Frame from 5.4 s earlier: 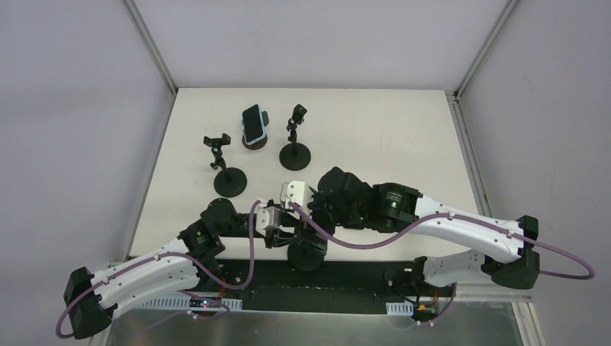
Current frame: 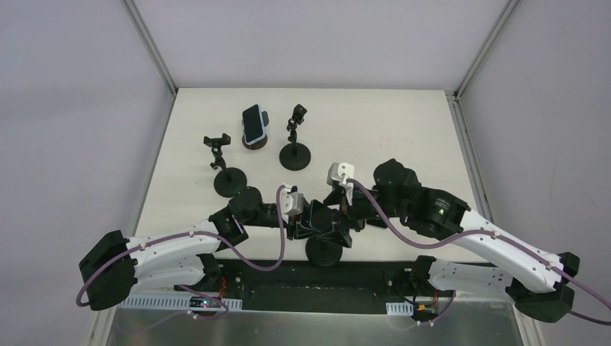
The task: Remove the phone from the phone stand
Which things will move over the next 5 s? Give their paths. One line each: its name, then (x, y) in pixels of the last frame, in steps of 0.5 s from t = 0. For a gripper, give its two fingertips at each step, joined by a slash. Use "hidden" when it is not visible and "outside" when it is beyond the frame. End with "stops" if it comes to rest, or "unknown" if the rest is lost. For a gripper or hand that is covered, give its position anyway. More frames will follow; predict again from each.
robot's left gripper: (328, 222)/(328, 230) (328, 222)/(328, 230) (328, 222)/(328, 230) (328, 222)/(328, 230) (324, 216)/(326, 236) (312, 221)/(316, 248) (317, 212)/(320, 238) (321, 211)/(323, 231) (323, 222)/(324, 228) (319, 220)/(320, 225) (319, 226)/(319, 228)
robot's right gripper: (318, 237)/(323, 204) (320, 239)/(324, 206) (321, 240)/(324, 208) (318, 239)/(321, 210) (319, 236)/(322, 211) (318, 235)/(321, 211) (312, 232)/(315, 208) (309, 232)/(311, 208) (309, 230)/(312, 206) stops

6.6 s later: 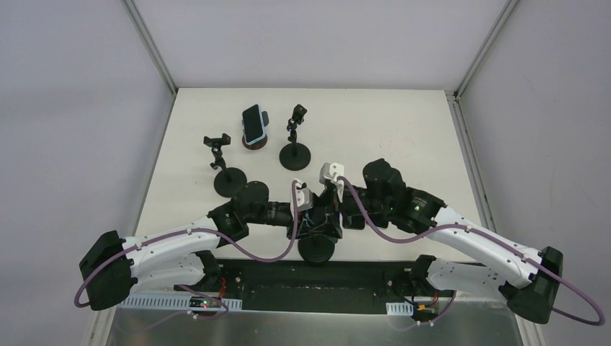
teal phone: (326, 215) (326, 210) (326, 207) (328, 206) (328, 215) (331, 215) (334, 209) (334, 209) (334, 209) (326, 198) (313, 178)
black round-base phone stand: (319, 236) (319, 234) (320, 233) (321, 233) (325, 256) (327, 257) (327, 247) (327, 247) (327, 247) (317, 237) (300, 220)
robot's left gripper: (326, 224)/(327, 231) (326, 222)/(326, 230) (326, 222)/(326, 229) (326, 221)/(326, 228) (326, 232)/(326, 238) (325, 254)/(325, 254) (328, 232)/(328, 236) (324, 204)/(341, 218) (327, 217)/(350, 226) (329, 225)/(332, 226) (321, 204)/(324, 206)
robot's right gripper: (310, 229)/(313, 205) (311, 220)/(313, 199) (312, 217)/(312, 197) (312, 212)/(313, 192) (323, 209)/(324, 188) (322, 192)/(322, 192) (332, 181)/(335, 179) (356, 188)/(368, 189) (368, 199)/(379, 202) stops

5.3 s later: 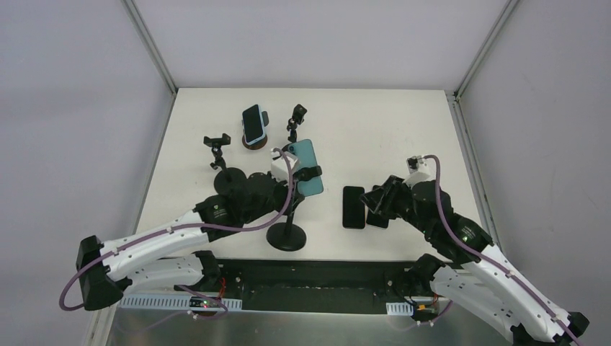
teal phone: (306, 168) (317, 188) (327, 207) (327, 208) (325, 205) (325, 204) (326, 209) (325, 213) (321, 215) (317, 211) (311, 203)
black round-base phone stand: (291, 212) (296, 226) (300, 241) (299, 242) (297, 240) (297, 240) (296, 243) (297, 245) (300, 245) (300, 238) (301, 231)
robot's left gripper: (301, 193)/(305, 196) (310, 219)/(311, 223) (316, 228)/(315, 233) (315, 227)/(315, 233) (313, 223)/(313, 228) (315, 222)/(315, 226) (314, 227)/(315, 232) (313, 229)/(314, 233) (315, 235)/(315, 240) (312, 225)/(313, 229) (312, 193)/(322, 220)
robot's right gripper: (361, 196)/(368, 197) (329, 199)/(340, 188) (319, 197)/(315, 182) (320, 202)/(312, 191) (312, 200)/(315, 185) (307, 203)/(318, 180) (315, 214)/(325, 192) (312, 218)/(323, 196) (307, 225)/(316, 202) (312, 218)/(323, 197) (316, 198)/(317, 197)

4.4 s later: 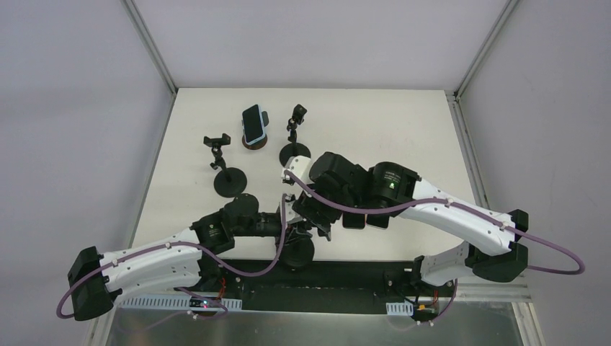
teal phone: (318, 212) (312, 204) (307, 198) (311, 197) (314, 196) (316, 198) (317, 200) (312, 200) (308, 194) (315, 196) (328, 200)
black round-base phone stand: (300, 239) (301, 232) (302, 226) (302, 225) (303, 224) (304, 225) (305, 227) (303, 227) (302, 221) (307, 223) (316, 229)
robot's left gripper: (312, 228)/(313, 232) (312, 194)/(322, 221) (309, 194)/(317, 212) (314, 194)/(322, 212) (314, 195)/(321, 213) (314, 195)/(322, 212) (312, 208)/(317, 225) (309, 213)/(314, 229) (308, 210)/(314, 224) (307, 209)/(313, 220) (312, 221)/(315, 231)
robot's right gripper: (310, 221)/(321, 199) (317, 198)/(318, 197) (314, 198)/(315, 197) (317, 200)/(318, 199) (315, 193)/(316, 192) (308, 185)/(309, 183) (310, 194)/(310, 193) (305, 198)/(306, 197) (308, 175)/(309, 174) (314, 174)/(316, 173) (334, 187)/(335, 186)

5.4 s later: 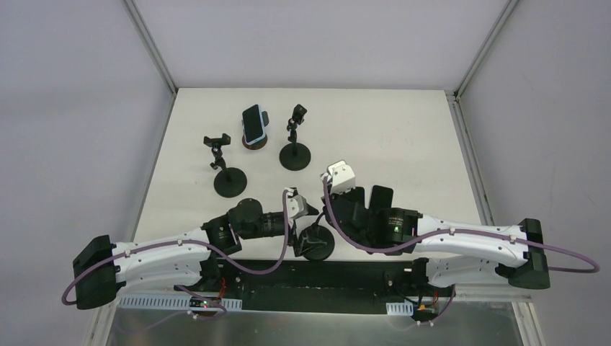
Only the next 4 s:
teal phone: (334, 204) (334, 206) (333, 208) (332, 211) stops
robot's left gripper: (319, 212)/(327, 241) (328, 217)/(332, 233) (329, 226)/(330, 229) (326, 227)/(327, 230) (323, 223)/(324, 226) (322, 224)/(323, 227) (322, 225)/(323, 228) (320, 220)/(323, 229) (325, 218)/(326, 223)
robot's right gripper: (330, 193)/(331, 192) (327, 201)/(328, 200) (328, 206)/(329, 205) (327, 222)/(338, 216) (334, 215)/(350, 210) (334, 216)/(344, 212) (333, 218)/(338, 215) stops

